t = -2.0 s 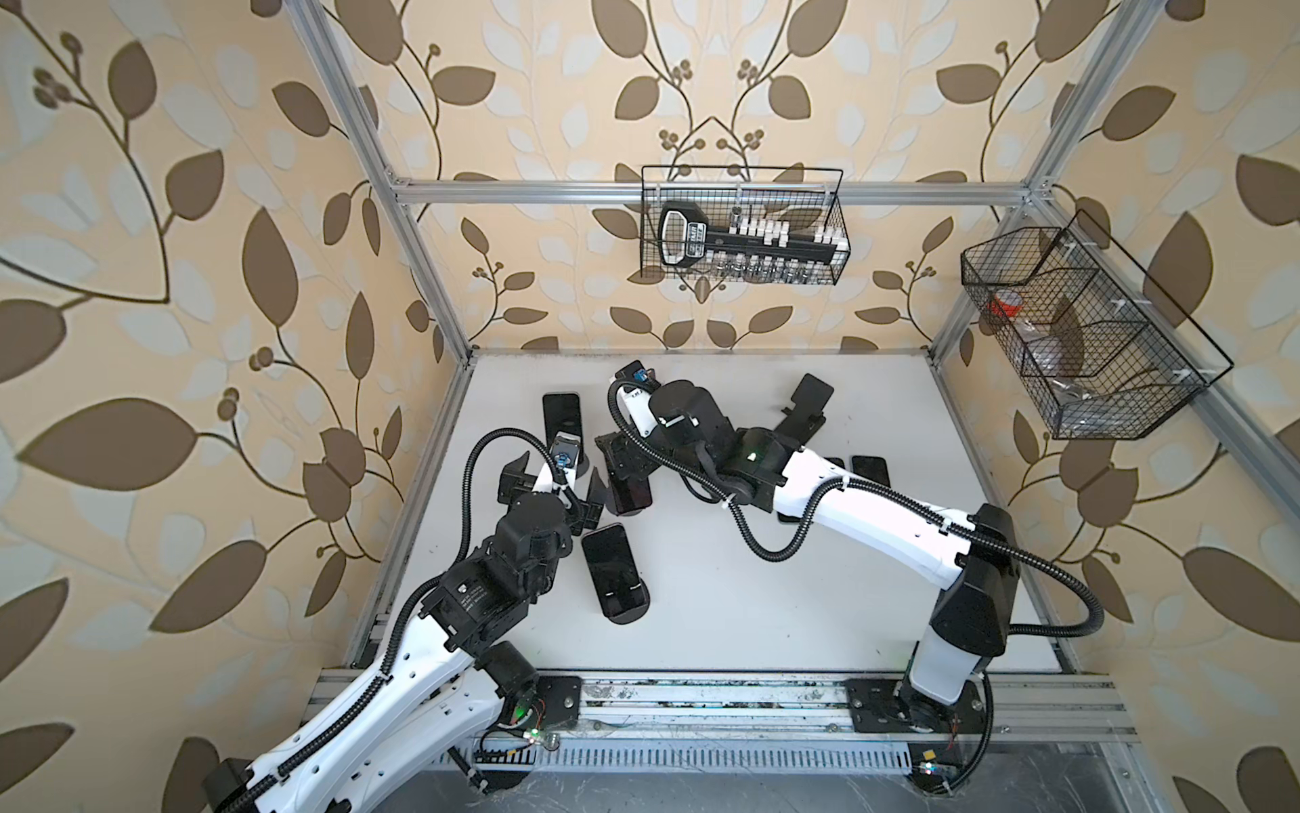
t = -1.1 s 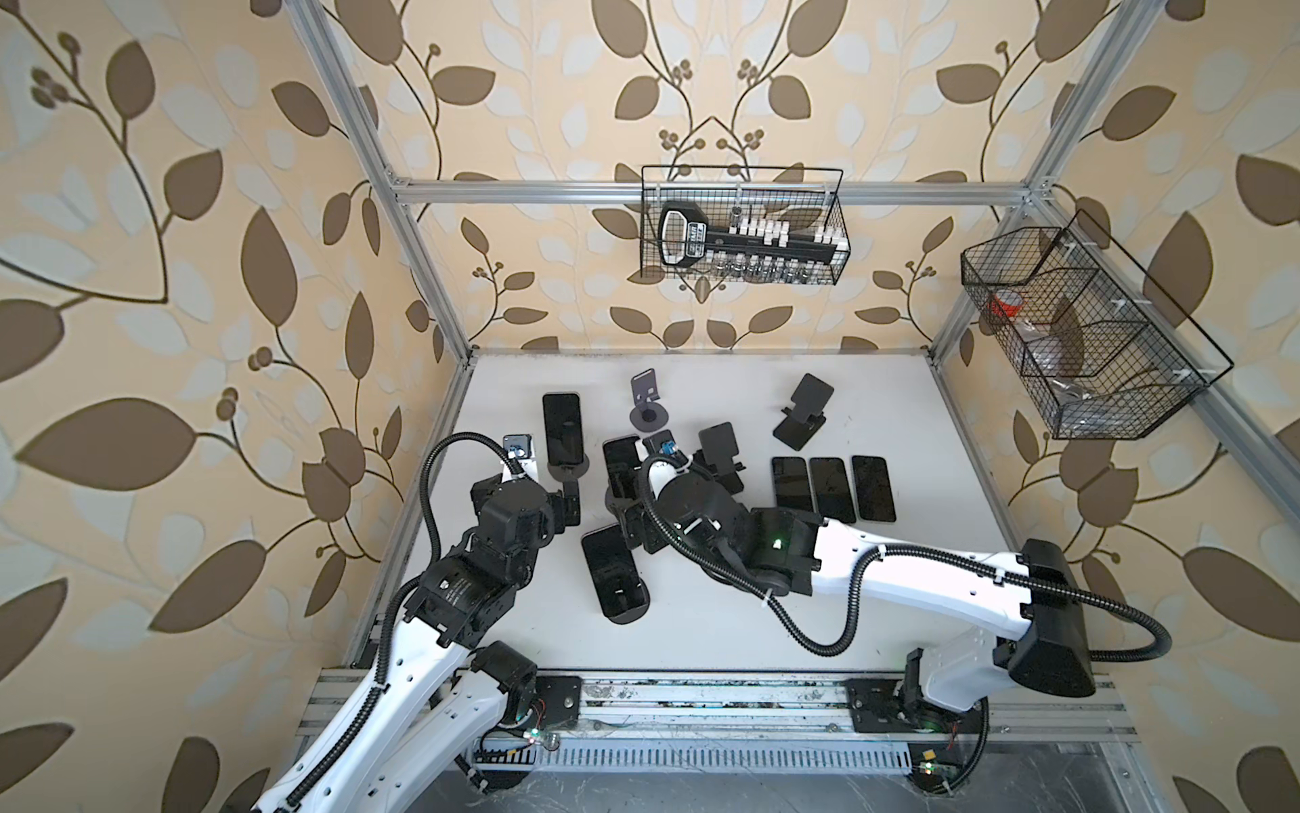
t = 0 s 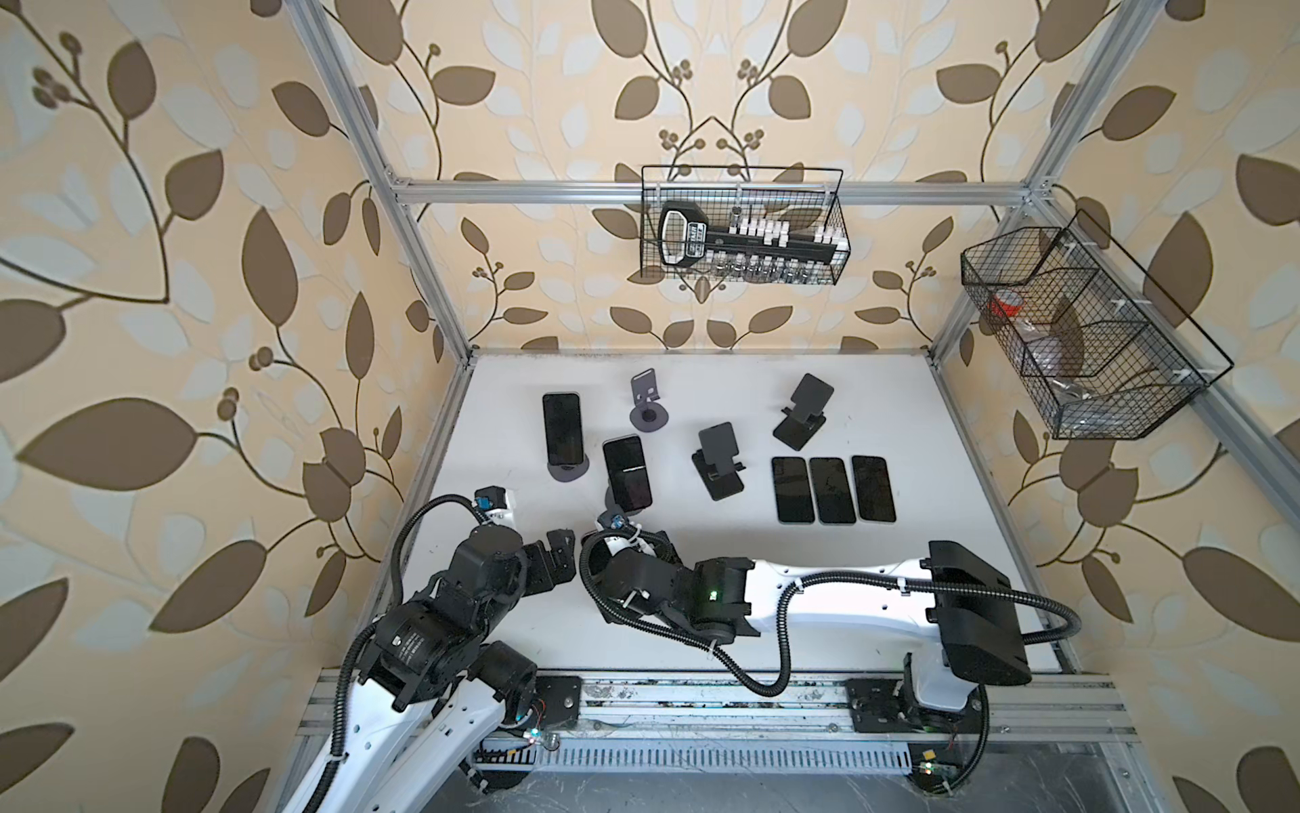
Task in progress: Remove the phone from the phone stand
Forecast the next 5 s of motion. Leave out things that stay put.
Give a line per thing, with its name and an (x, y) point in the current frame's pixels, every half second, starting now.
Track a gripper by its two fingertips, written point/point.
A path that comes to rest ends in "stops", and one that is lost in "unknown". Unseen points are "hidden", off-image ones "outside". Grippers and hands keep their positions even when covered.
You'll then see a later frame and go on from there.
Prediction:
robot's left gripper: (515, 550)/(572, 536) (524, 574)/(575, 553) (524, 582)/(573, 558) stops

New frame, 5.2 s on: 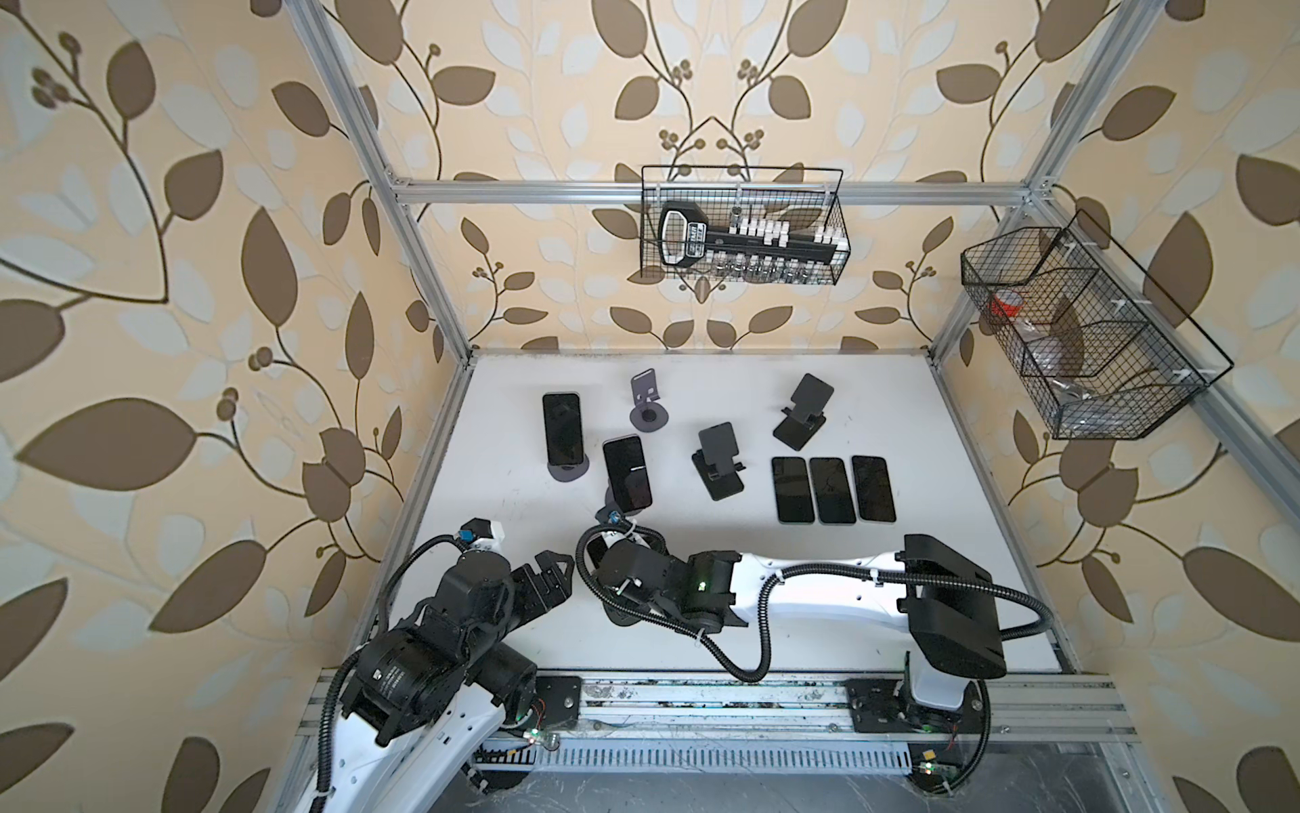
black smartphone: (617, 567) (620, 565) (622, 564) (627, 563) (633, 562) (638, 560) (644, 556) (656, 543) (682, 519) (709, 522) (732, 545)
robot's left gripper: (523, 588)/(571, 561) (523, 588)/(572, 561) (524, 589)/(573, 562) (524, 589)/(574, 562) (524, 589)/(574, 561) (524, 582)/(575, 555) (532, 564)/(584, 540) (541, 550)/(592, 529) (553, 534)/(604, 517) (561, 519)/(612, 505) (579, 515)/(630, 511)
robot's right gripper: (596, 573)/(631, 548) (595, 570)/(630, 545) (596, 571)/(631, 546) (598, 571)/(632, 545) (600, 568)/(634, 541) (604, 567)/(637, 539) (615, 562)/(647, 534) (627, 544)/(659, 517) (660, 513)/(694, 493) (679, 513)/(712, 497) (708, 539)/(742, 526)

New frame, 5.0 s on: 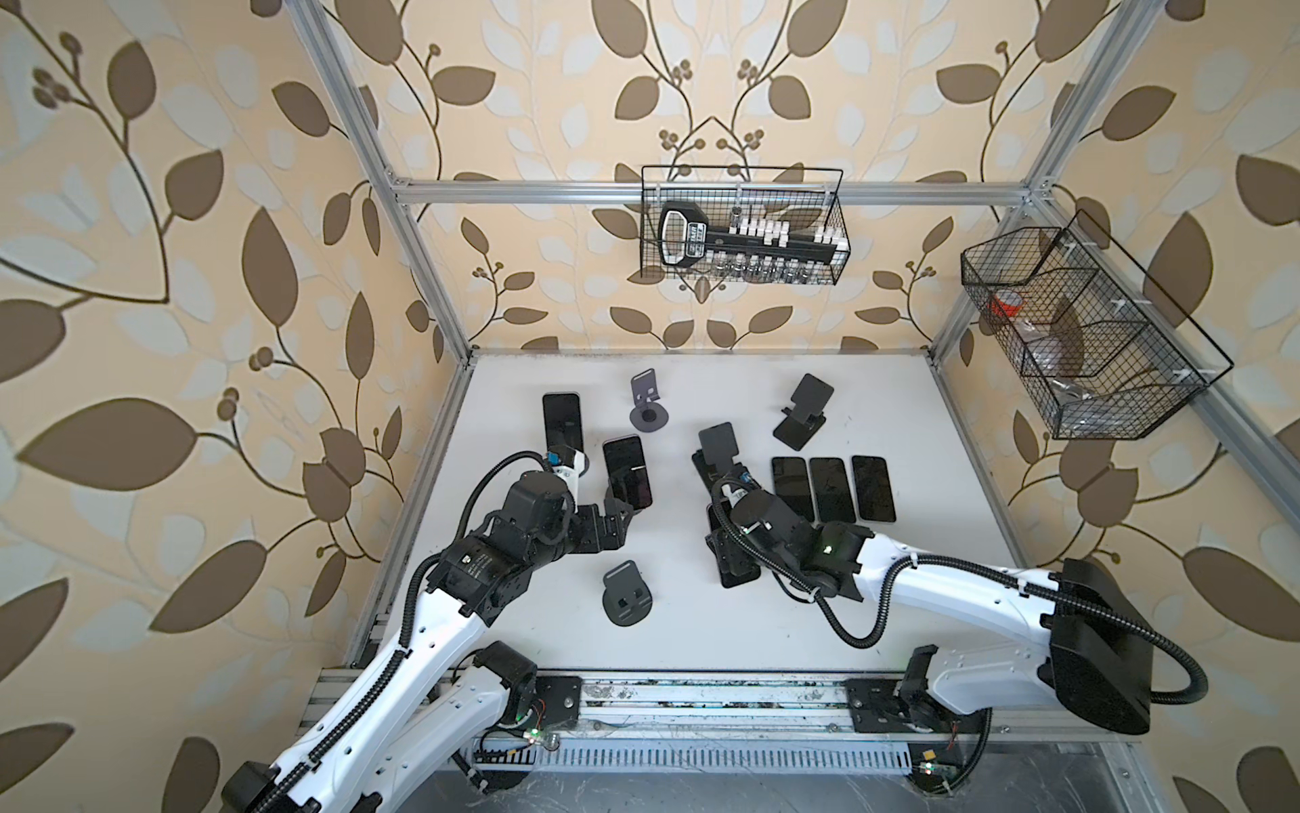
black smartphone: (733, 547) (762, 555) (769, 559) (778, 560) (793, 561) stops
robot's left gripper: (581, 514)/(631, 511) (615, 501)/(660, 518) (641, 489)/(677, 522) stops
robot's right gripper: (709, 540)/(744, 526) (738, 548)/(772, 538) (745, 553)/(781, 545) (753, 555)/(788, 550) (771, 560)/(806, 560) (782, 555)/(817, 554) stops

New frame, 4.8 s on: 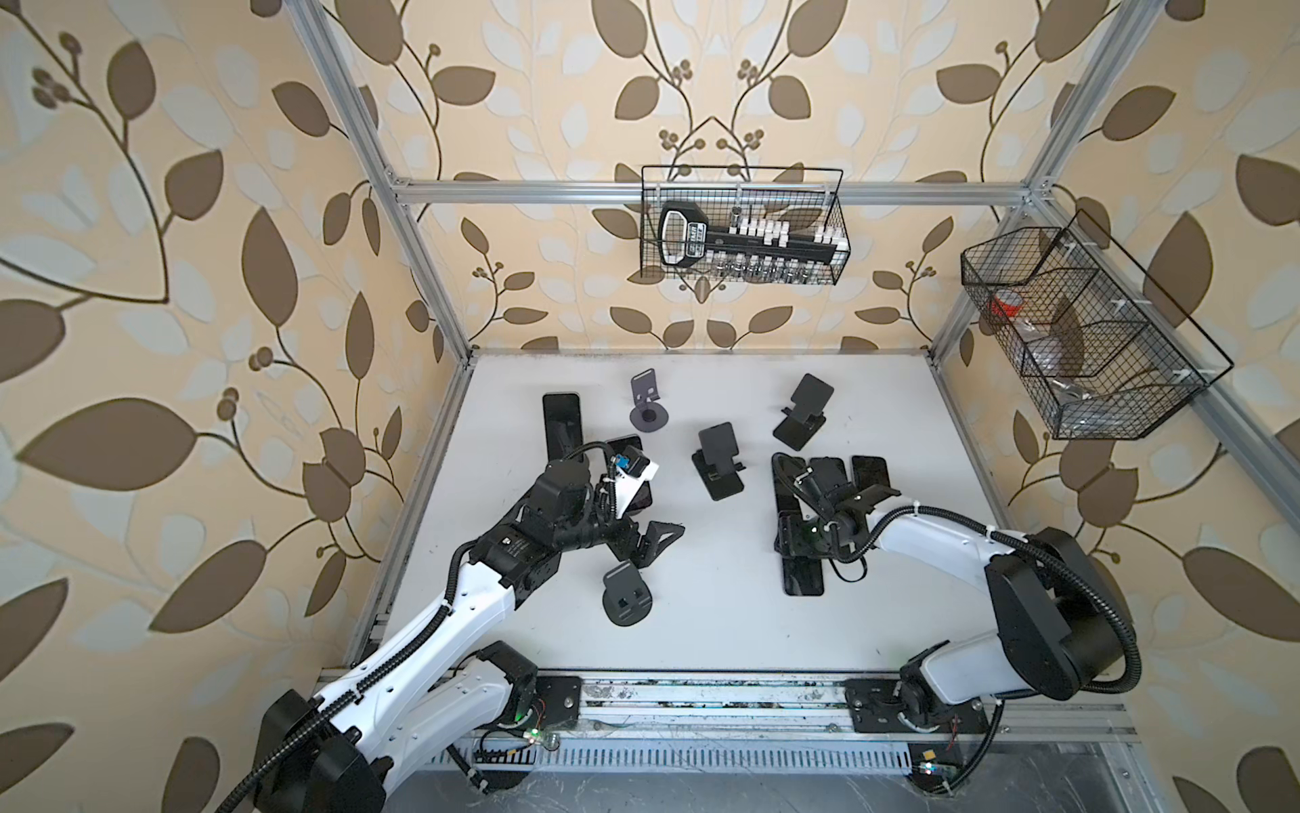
robot's left gripper: (649, 493)/(682, 530) (647, 491)/(681, 528) (647, 491)/(681, 528) (662, 504)/(690, 543) (689, 532)/(713, 581) (687, 529)/(712, 578) (686, 524)/(713, 574) (686, 524)/(713, 574) (682, 518)/(710, 568) stops

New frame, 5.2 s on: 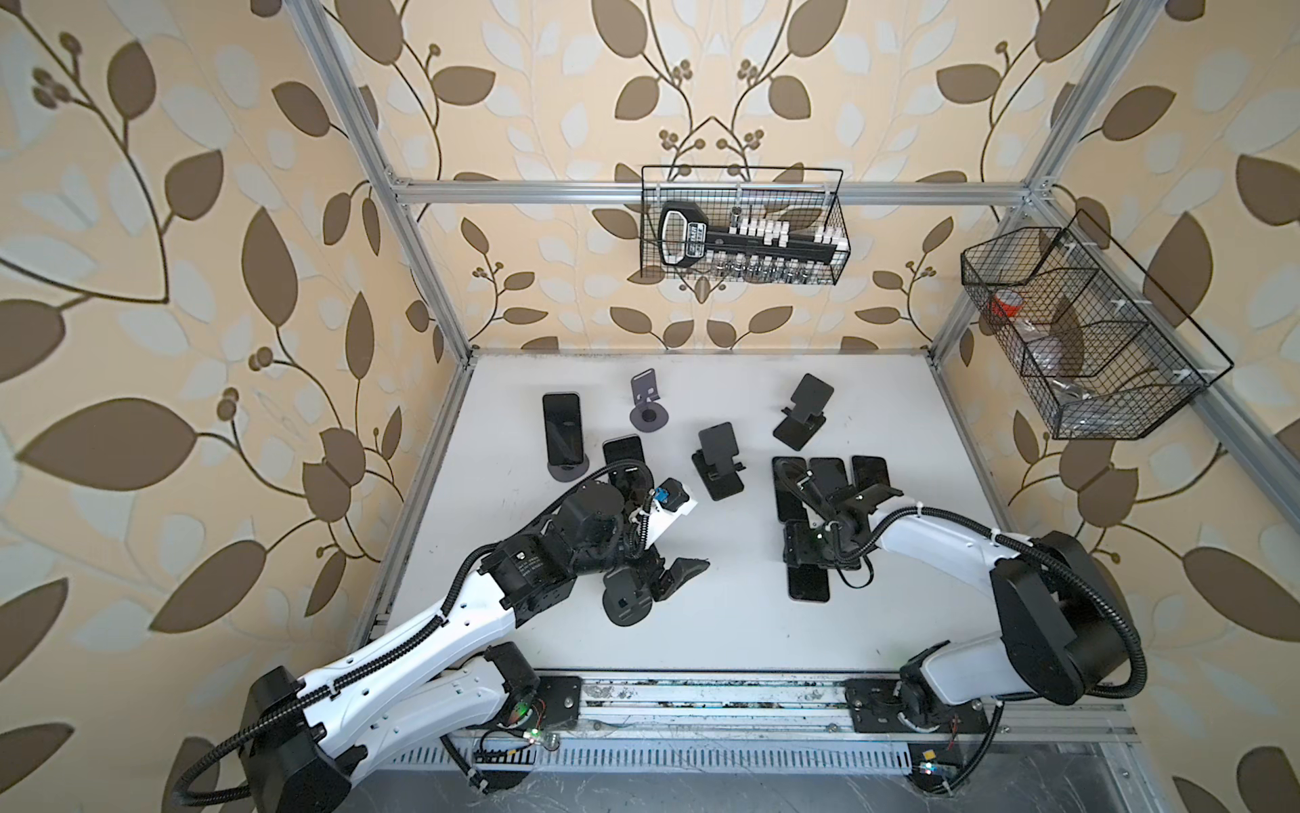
robot's left gripper: (677, 513)/(706, 564) (677, 513)/(706, 564) (676, 512)/(705, 564) (659, 494)/(694, 545) (619, 473)/(666, 512) (569, 466)/(623, 483) (540, 462)/(598, 469) (522, 464)/(580, 464) (520, 464)/(579, 464) (521, 464)/(579, 464) (532, 471)/(588, 471)
robot's right gripper: (785, 560)/(826, 562) (783, 565)/(822, 567) (781, 565)/(823, 568) (785, 532)/(829, 535) (745, 501)/(790, 491) (695, 486)/(740, 471) (641, 488)/(687, 469) (610, 474)/(659, 457) stops

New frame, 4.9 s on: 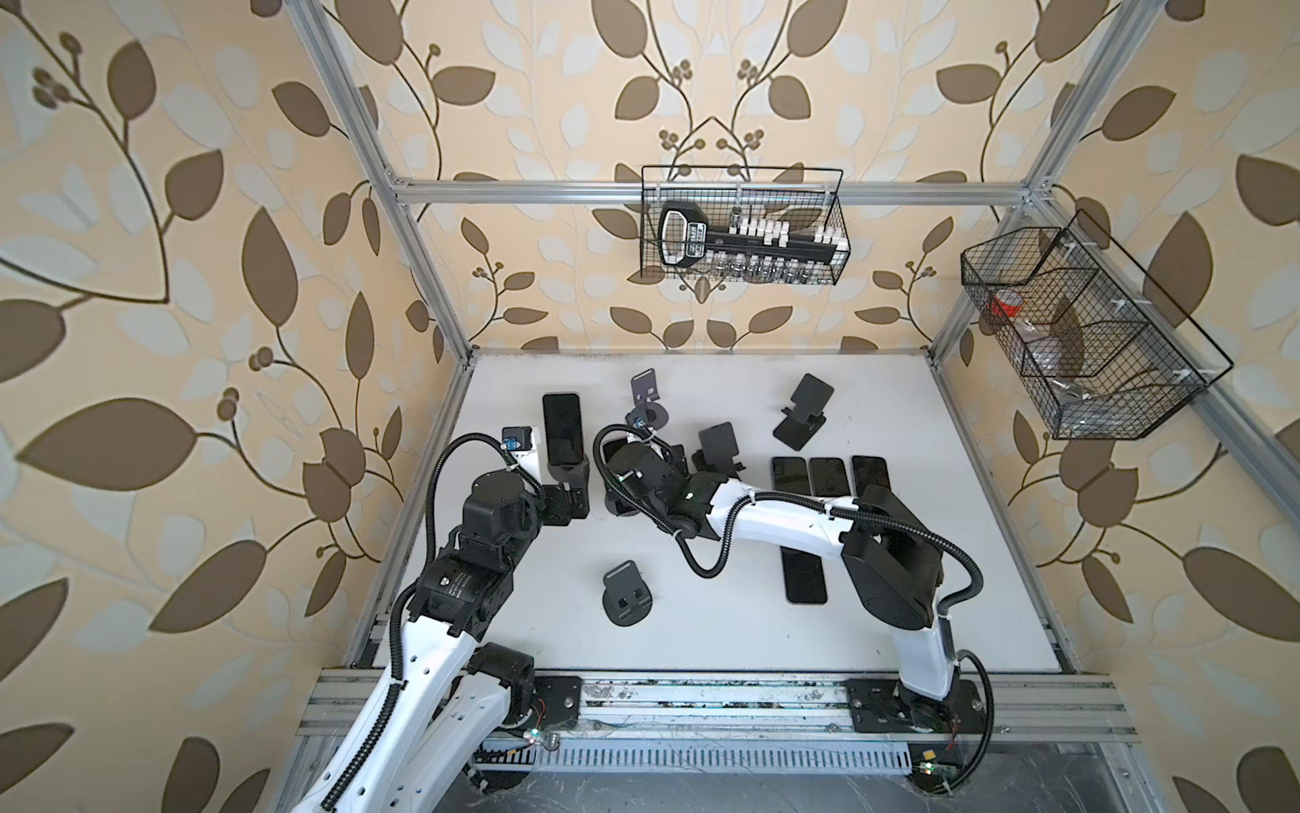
robot's left gripper: (529, 467)/(586, 467) (537, 496)/(592, 497) (531, 503)/(586, 504) stops

